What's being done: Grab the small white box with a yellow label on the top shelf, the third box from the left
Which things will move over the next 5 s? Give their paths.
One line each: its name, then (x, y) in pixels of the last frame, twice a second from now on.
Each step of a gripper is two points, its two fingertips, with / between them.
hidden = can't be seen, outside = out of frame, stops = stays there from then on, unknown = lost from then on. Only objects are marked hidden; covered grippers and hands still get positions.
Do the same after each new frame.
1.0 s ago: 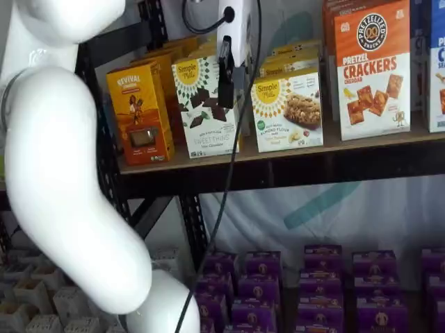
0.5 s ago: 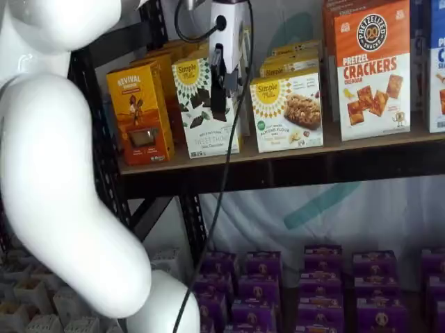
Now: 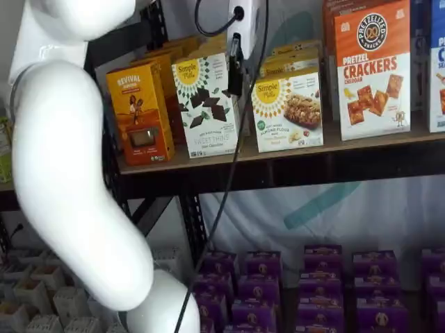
white and yellow almond flour bars box: (287, 111) (287, 111) (287, 111) (287, 111) (287, 111) (287, 111) (287, 111) (287, 111) (286, 110) (280, 113) (269, 119)
black two-finger gripper: (234, 94)/(246, 83) (258, 96)/(267, 85) (265, 100)/(273, 89) (269, 103)/(276, 92) (271, 104)/(276, 95) (272, 104)/(276, 97) (273, 103)/(276, 97) (273, 103)/(276, 97) (272, 101)/(275, 96) (266, 102)/(270, 97) (254, 107)/(258, 100)

